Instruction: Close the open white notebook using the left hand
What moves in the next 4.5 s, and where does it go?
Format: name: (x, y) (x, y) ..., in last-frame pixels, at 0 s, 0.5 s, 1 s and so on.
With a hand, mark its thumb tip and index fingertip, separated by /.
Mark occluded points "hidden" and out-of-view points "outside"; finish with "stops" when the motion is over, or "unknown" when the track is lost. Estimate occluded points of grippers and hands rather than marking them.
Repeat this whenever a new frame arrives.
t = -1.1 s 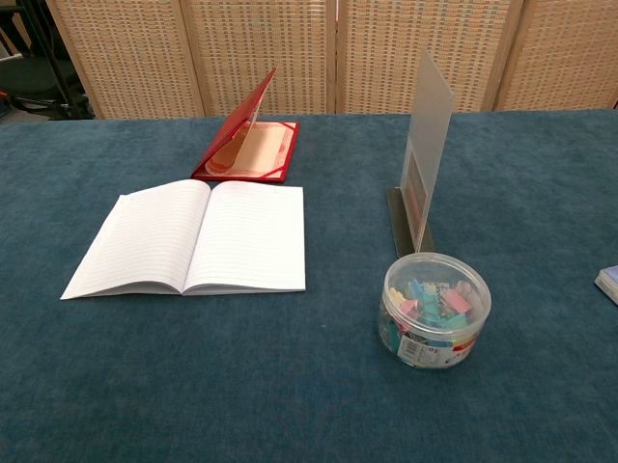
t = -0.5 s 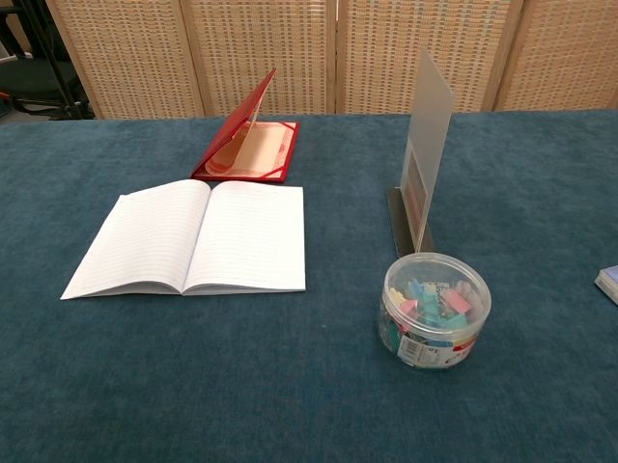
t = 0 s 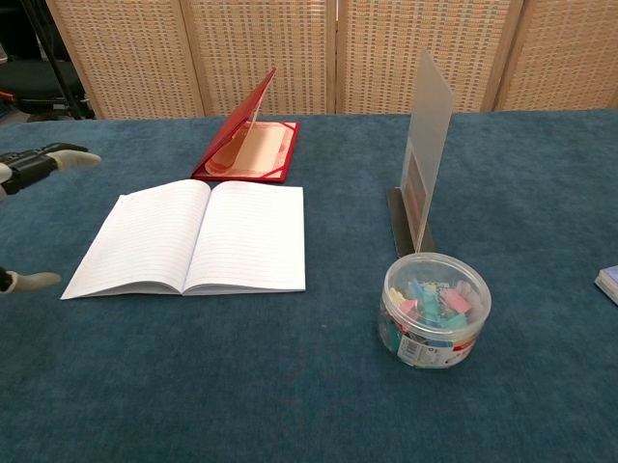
white notebook: (193, 240) (193, 240) (193, 240) (193, 240) (192, 237) (190, 235) (189, 226) (201, 213) (246, 227) (263, 237)
left robot hand: (60, 279)/(99, 160) (119, 284)/(150, 184) (131, 298)/(157, 202) (141, 299)/(161, 205) (138, 292)/(157, 201) (128, 282)/(152, 197) (105, 247)/(146, 194) (127, 220)/(183, 174) (192, 232)/(273, 178) (244, 230)/(338, 154)

